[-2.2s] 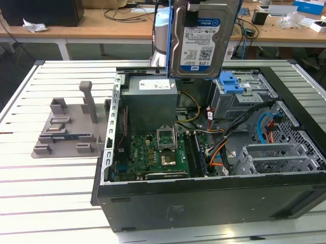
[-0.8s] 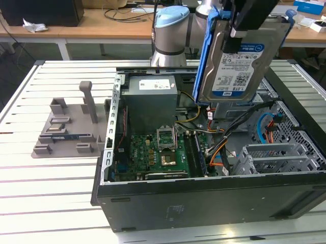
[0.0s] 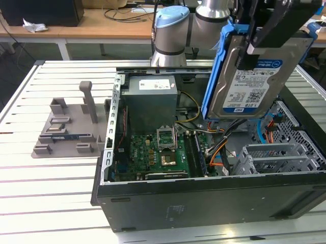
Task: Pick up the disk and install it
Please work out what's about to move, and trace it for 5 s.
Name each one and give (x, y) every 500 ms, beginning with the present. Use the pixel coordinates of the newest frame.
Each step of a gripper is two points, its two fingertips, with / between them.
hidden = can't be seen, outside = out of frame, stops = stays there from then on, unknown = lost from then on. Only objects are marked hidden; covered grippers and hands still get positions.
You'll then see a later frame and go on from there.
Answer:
hard disk in blue caddy: (254, 74) (270, 77) (286, 81) (296, 89) (305, 97) (310, 103) (312, 106) (310, 110) (307, 115) (303, 120) (300, 126)
black two-finger gripper: (246, 69)/(243, 64) (263, 72)/(259, 67) (279, 77)/(275, 71) (292, 85)/(288, 80) (301, 94)/(297, 89) (307, 100)/(303, 95) (309, 104)/(305, 99) (307, 108)/(303, 102) (305, 112)/(301, 107) (302, 117)/(298, 112) (299, 122)/(296, 117)

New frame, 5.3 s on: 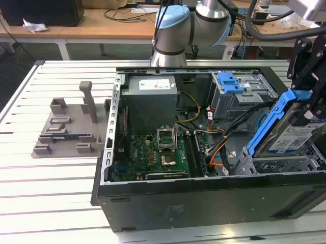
hard disk in blue caddy: (297, 129) (292, 136) (290, 140) (288, 143) (274, 158) (265, 166) stops
black two-finger gripper: (297, 126)/(294, 120) (292, 132)/(289, 127) (289, 137)/(286, 131) (287, 140)/(283, 135) (287, 141)/(280, 127) (286, 140)/(278, 125) (284, 135)/(280, 128) (284, 134)/(281, 129) (290, 134)/(286, 129) (293, 135)/(290, 130) (295, 136)/(292, 131)

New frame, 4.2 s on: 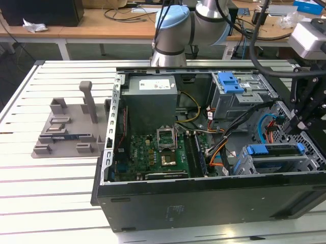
black two-finger gripper: (292, 134)/(289, 129) (294, 135)/(291, 130) (296, 136)/(292, 131) (297, 136)/(294, 131) (302, 132)/(298, 127) (304, 126)/(301, 121) (304, 124)/(301, 119) (302, 123)/(298, 117) (298, 122)/(292, 114) (294, 121)/(288, 113) (291, 121)/(284, 114)

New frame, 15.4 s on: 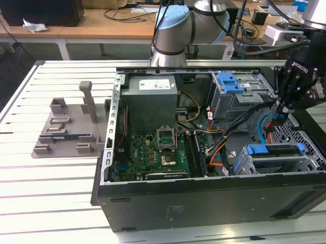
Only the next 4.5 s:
black power connector with orange wires: (278, 122) (280, 122) (281, 122) (281, 122) (281, 122) (282, 123) (285, 127) (289, 135) (292, 142) (291, 141)
black two-finger gripper: (280, 119)/(278, 117) (283, 121)/(276, 116) (284, 123)/(276, 115) (283, 123)/(277, 117) (283, 123)/(278, 118) (283, 124)/(280, 120) (285, 128)/(282, 124) (290, 137)/(286, 133) (294, 146)/(288, 142) (295, 147)/(286, 142)

